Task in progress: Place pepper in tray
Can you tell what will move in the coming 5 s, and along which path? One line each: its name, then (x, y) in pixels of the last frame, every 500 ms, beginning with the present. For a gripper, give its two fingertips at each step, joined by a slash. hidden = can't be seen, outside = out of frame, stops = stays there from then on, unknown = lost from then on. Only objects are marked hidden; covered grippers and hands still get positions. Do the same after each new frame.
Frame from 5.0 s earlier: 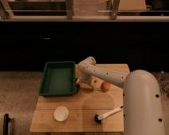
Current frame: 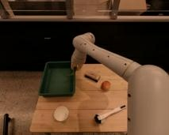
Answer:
green chili pepper: (73, 72) (72, 72) (70, 73) (68, 73) (67, 73) (65, 74) (63, 74) (62, 74) (60, 75) (58, 75) (58, 75)
robot's right gripper: (75, 69)/(74, 69) (70, 68)/(69, 68) (68, 69)/(66, 69) (65, 69)/(64, 69) (63, 69)/(62, 69) (61, 70)/(60, 70) (60, 70)/(59, 70) (60, 71)/(59, 71) (60, 71)/(58, 71) stops

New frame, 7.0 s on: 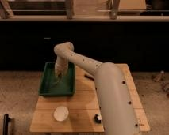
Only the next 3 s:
green chili pepper: (58, 81) (59, 82) (60, 83) (61, 84) (64, 85) (62, 85) (62, 85)
robot's right gripper: (59, 77)/(58, 77) (60, 79)/(59, 79) (61, 81)/(59, 81) (67, 82)/(55, 82) (69, 82)/(54, 81) (68, 80)/(53, 79) (67, 77)/(50, 76)

